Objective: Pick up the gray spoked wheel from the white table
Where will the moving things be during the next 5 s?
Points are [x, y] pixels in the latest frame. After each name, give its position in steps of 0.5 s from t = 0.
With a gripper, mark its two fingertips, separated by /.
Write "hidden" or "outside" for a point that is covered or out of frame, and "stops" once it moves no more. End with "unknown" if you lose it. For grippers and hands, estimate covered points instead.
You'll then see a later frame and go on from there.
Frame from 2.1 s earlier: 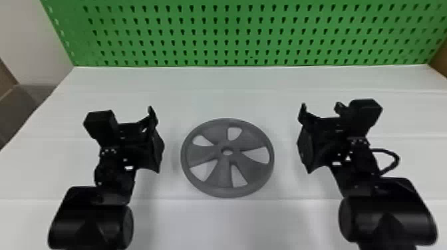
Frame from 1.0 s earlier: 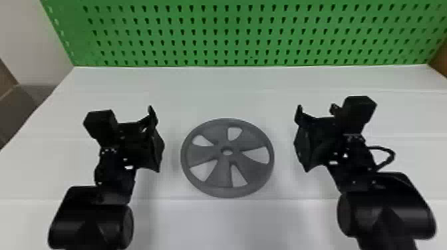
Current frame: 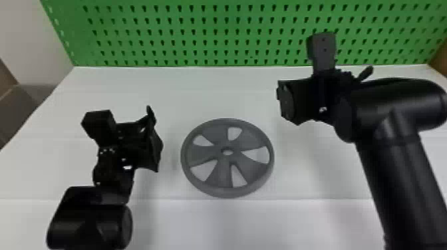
robot's left gripper: [116, 112]/[152, 109] [118, 110]/[155, 108] [123, 109]/[159, 107] [125, 103]/[162, 103] [128, 100]/[165, 101] stops
robot's right gripper: [280, 92]/[309, 86] [274, 95]/[301, 91] [281, 102]/[308, 98] [295, 117]/[323, 113] [289, 126]/[316, 122] [288, 132]/[315, 128] [281, 134]/[308, 128] [273, 131]/[302, 126] [259, 141]/[287, 139] stops

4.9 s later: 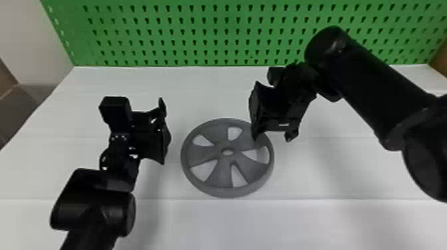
gray spoked wheel: [228, 157] [228, 157] [228, 157] [228, 157] [228, 157] [228, 158] [228, 160] [228, 162] [228, 163] [228, 162] [227, 146]
robot's left gripper: [127, 99]/[164, 101] [126, 99]/[163, 101] [124, 97]/[160, 98] stops
robot's right gripper: [257, 141]/[285, 140] [256, 142]/[284, 142] [256, 150]/[283, 150] [256, 156]/[282, 157] [261, 156]/[285, 157] [260, 159]/[283, 161] [262, 161]/[282, 162] [268, 161]/[276, 162] [271, 162]/[275, 162] [271, 161]/[274, 161] [270, 147]/[274, 147]

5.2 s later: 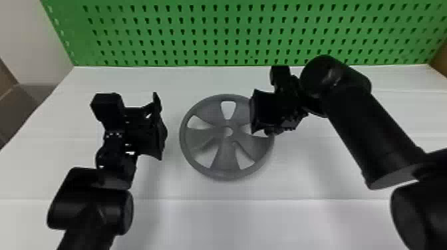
gray spoked wheel: [227, 136] [233, 98] [242, 74] [249, 73] [255, 82] [257, 87] [257, 94] [258, 96] [261, 95] stops
robot's left gripper: [121, 95]/[158, 95] [116, 96]/[153, 96] [113, 95]/[151, 94] [110, 92]/[149, 90] [112, 93]/[151, 92] [110, 97]/[149, 95] [112, 98]/[150, 96] [112, 99]/[151, 97] stops
robot's right gripper: [269, 133]/[273, 133] [276, 101]/[280, 101] [288, 79]/[292, 80] [299, 75]/[303, 75] [307, 84]/[311, 84] [308, 92]/[313, 92] [308, 95]/[313, 95] [312, 96]/[316, 96] stops

